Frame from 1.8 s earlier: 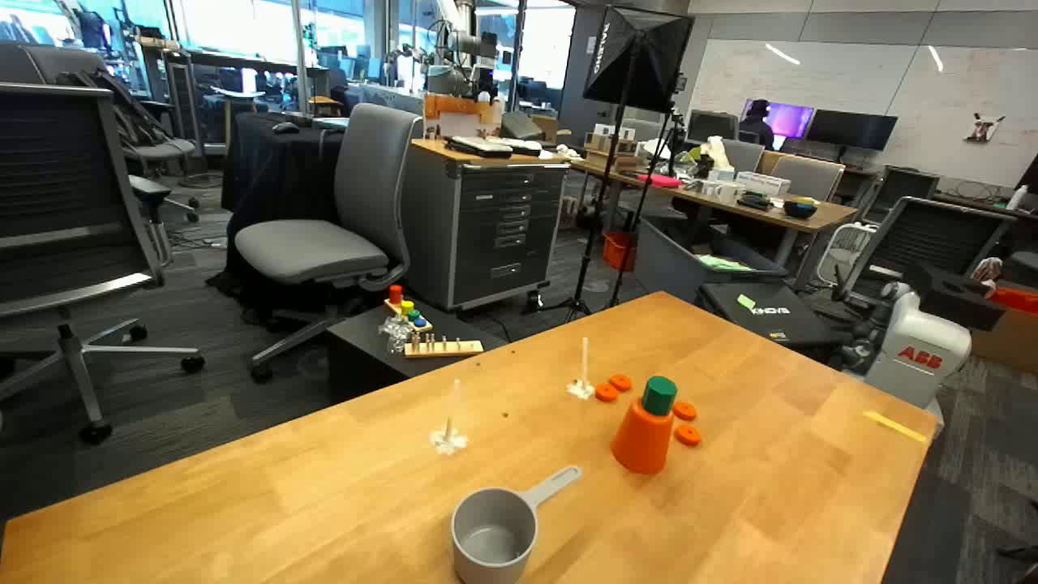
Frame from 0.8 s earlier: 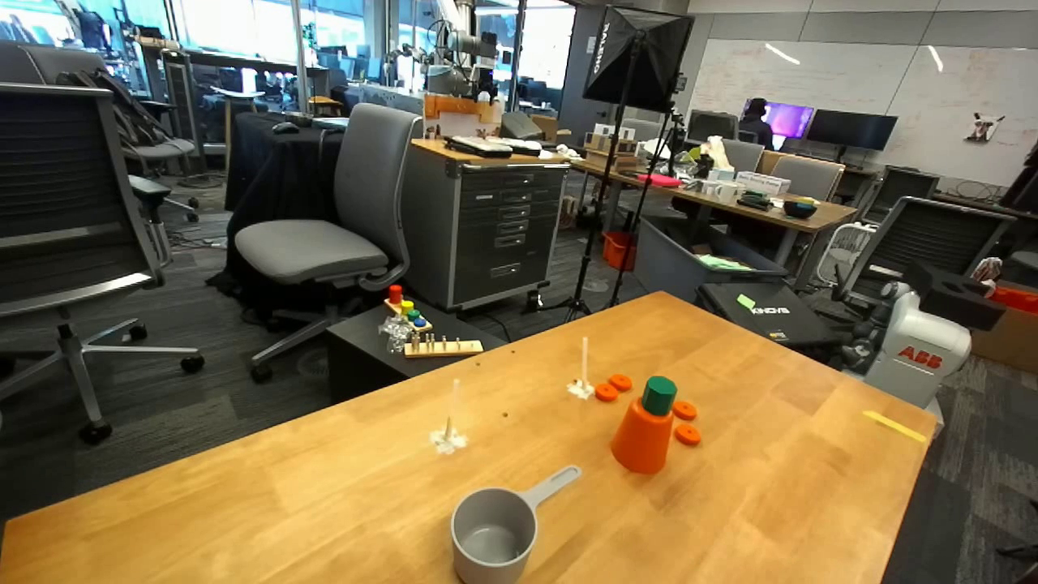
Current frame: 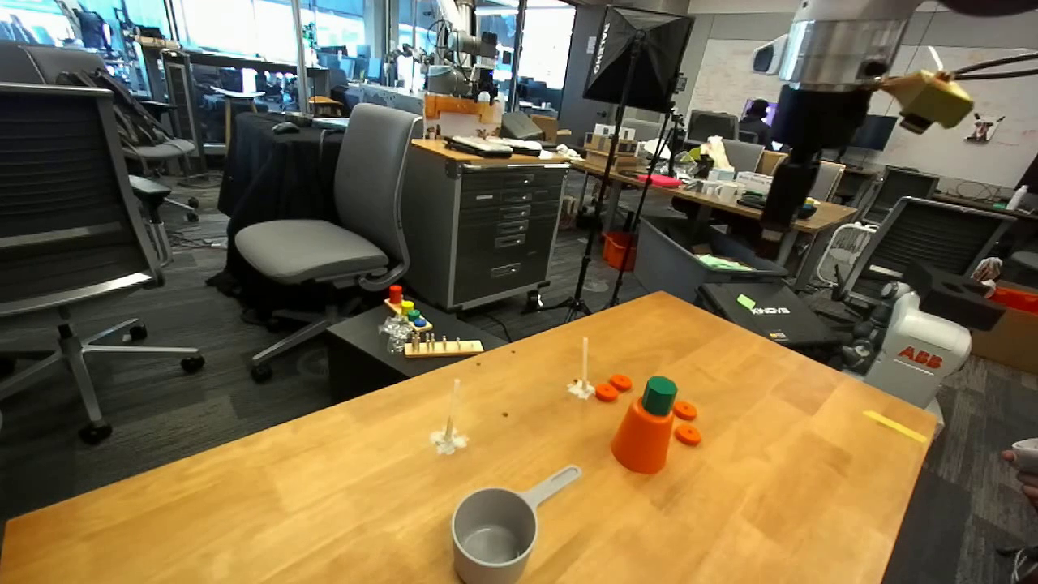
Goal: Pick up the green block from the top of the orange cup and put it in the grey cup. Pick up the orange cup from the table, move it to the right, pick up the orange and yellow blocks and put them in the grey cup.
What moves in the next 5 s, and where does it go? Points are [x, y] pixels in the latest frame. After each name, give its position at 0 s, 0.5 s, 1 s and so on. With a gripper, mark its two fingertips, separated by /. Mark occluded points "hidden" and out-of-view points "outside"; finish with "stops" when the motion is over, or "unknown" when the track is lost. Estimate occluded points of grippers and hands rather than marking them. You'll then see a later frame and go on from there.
green block: [659, 396] [659, 396] [659, 396] [659, 396] [659, 396] [659, 396] [662, 391] [659, 383] [633, 360] [626, 380] [649, 425]
gripper: [784, 229]/[770, 255] [719, 271]/[703, 300] [703, 318]/[689, 351] [702, 351]/[692, 391] [695, 349]/[685, 389] [675, 357]/[664, 397] [673, 373]/[666, 398] [673, 372]/[665, 388] [647, 350]/[637, 365] [640, 362]/[632, 382] [665, 408]/[664, 436]

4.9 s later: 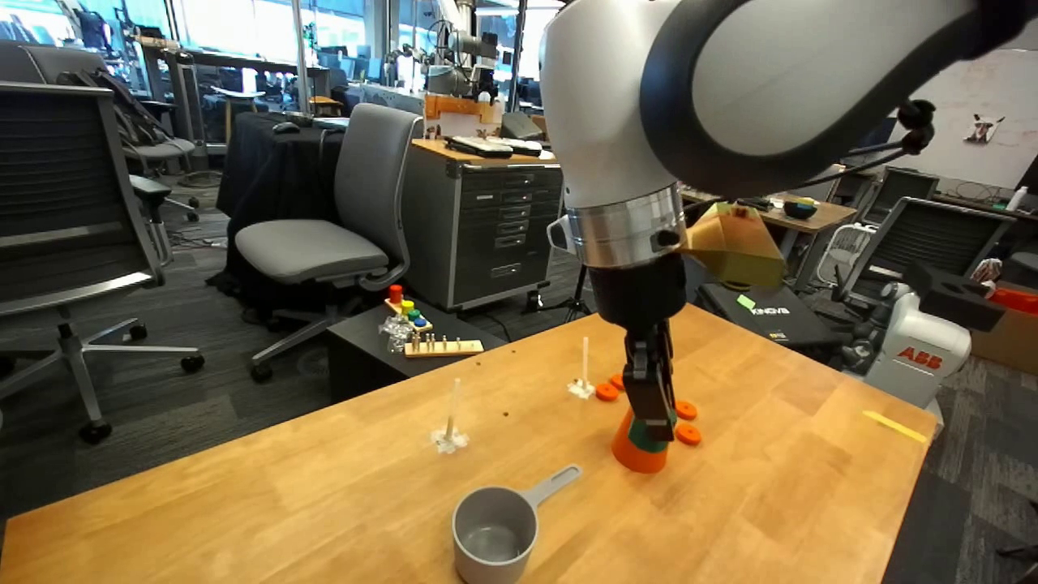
green block: [650, 428] [640, 401] [654, 388] [668, 374] [642, 336] [625, 314] [619, 303] [622, 292] [623, 286] [623, 284] [616, 302]
gripper: [664, 407]/[662, 435] [650, 378]/[652, 409] [662, 353]/[668, 387] [676, 345]/[685, 376] [650, 309]/[657, 340] [628, 285]/[637, 319] [623, 276]/[630, 308] [632, 267]/[636, 297] stops

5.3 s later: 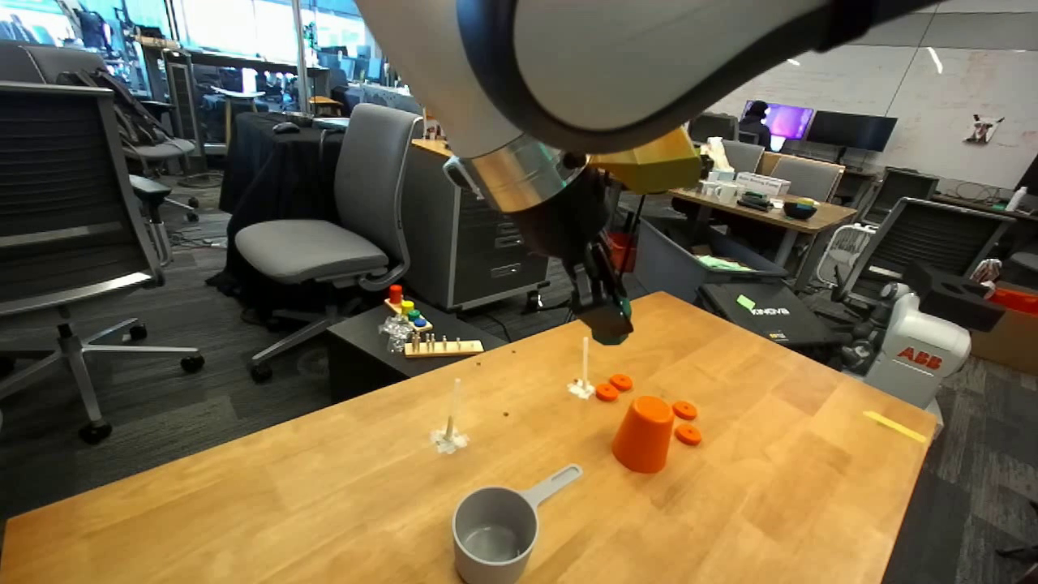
green block: [610, 320] [566, 388] hidden hidden hidden [487, 543] stops
gripper: [618, 295]/[623, 325] [572, 368]/[580, 402] [539, 429]/[550, 465] [513, 464]/[527, 504] [497, 432]/[525, 511] [524, 329]/[540, 394] [562, 263]/[559, 314] [627, 253]/[615, 301] [688, 268]/[678, 324] [659, 271]/[643, 325] [621, 289]/[589, 334]

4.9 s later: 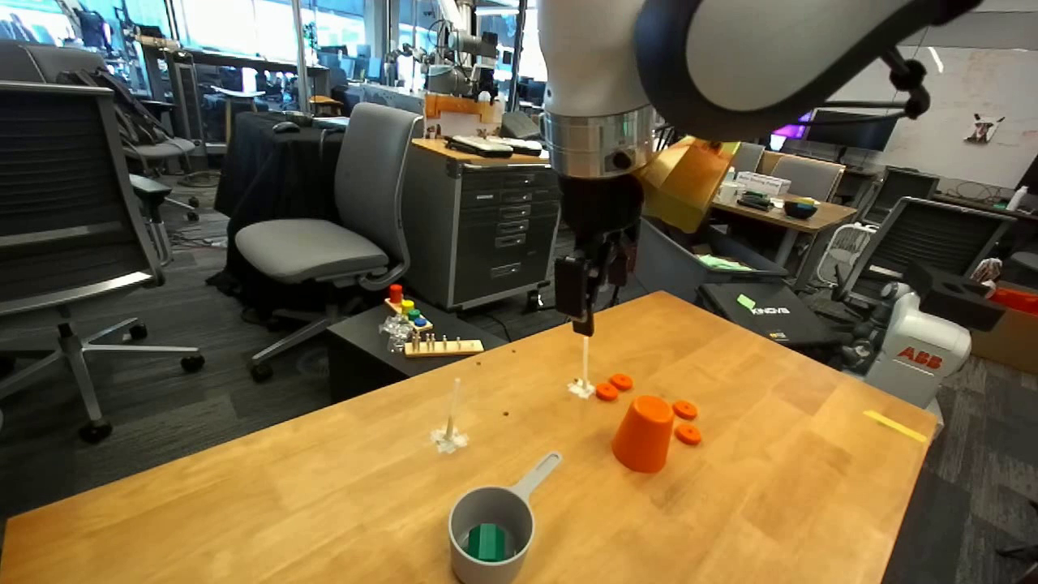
orange cup: [644, 435] [644, 435] [644, 435] [644, 435] [644, 435] [644, 435] [644, 435] [644, 435] [642, 438] [636, 405] [656, 323]
gripper: [616, 284]/[585, 329] [689, 310]/[656, 349] [717, 341]/[685, 374] [693, 364]/[661, 393] [671, 378]/[637, 405] [670, 390]/[634, 416] [670, 391]/[634, 415] [662, 401]/[627, 427] [657, 416]/[631, 436] [652, 388]/[625, 407] [669, 302]/[640, 314]

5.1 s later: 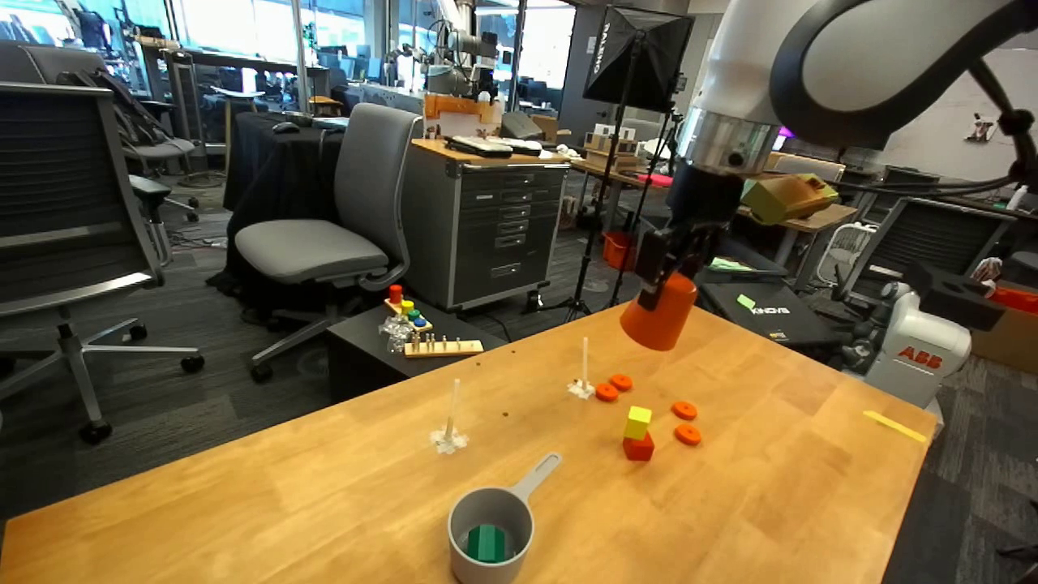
orange cup: [659, 311] [732, 299] [796, 341] [792, 393] [769, 422] [750, 419] stops
gripper: [676, 295]/[647, 307] [747, 283]/[717, 291] [820, 325]/[787, 332] [810, 382]/[777, 389] [790, 413]/[757, 420] [760, 382]/[718, 393] [714, 329]/[677, 347] [702, 371]/[669, 397] [684, 389]/[657, 421] [670, 396]/[646, 431] [659, 405]/[639, 441]

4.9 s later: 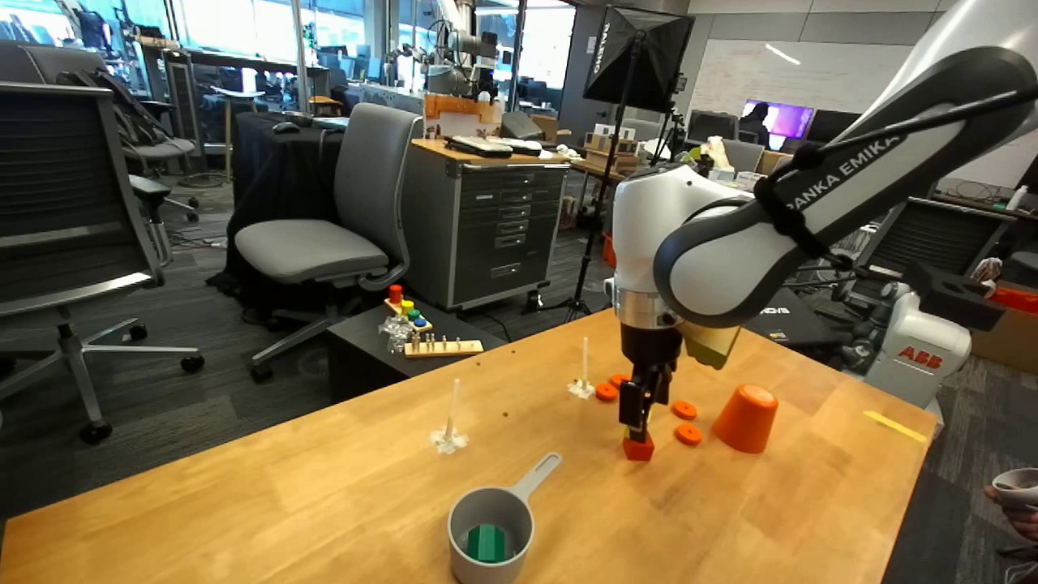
yellow block: [637, 423] [638, 423] [642, 415] [642, 408] [621, 368] [579, 333] [545, 407] [533, 468] [513, 495] [492, 519] [474, 540]
red-orange block: [637, 446] [638, 446] [644, 436] [642, 429] [621, 388] [577, 359] [547, 438] [539, 499] [528, 510] [516, 519] [506, 526]
gripper: [660, 404]/[640, 440] [653, 411]/[634, 447] [647, 422]/[637, 441] [649, 416]/[638, 434] [626, 375]/[613, 392] [583, 339]/[568, 358] [550, 410]/[534, 441] [541, 474]/[528, 514] [527, 474]/[514, 513] [517, 461]/[495, 518] [515, 445]/[485, 519]

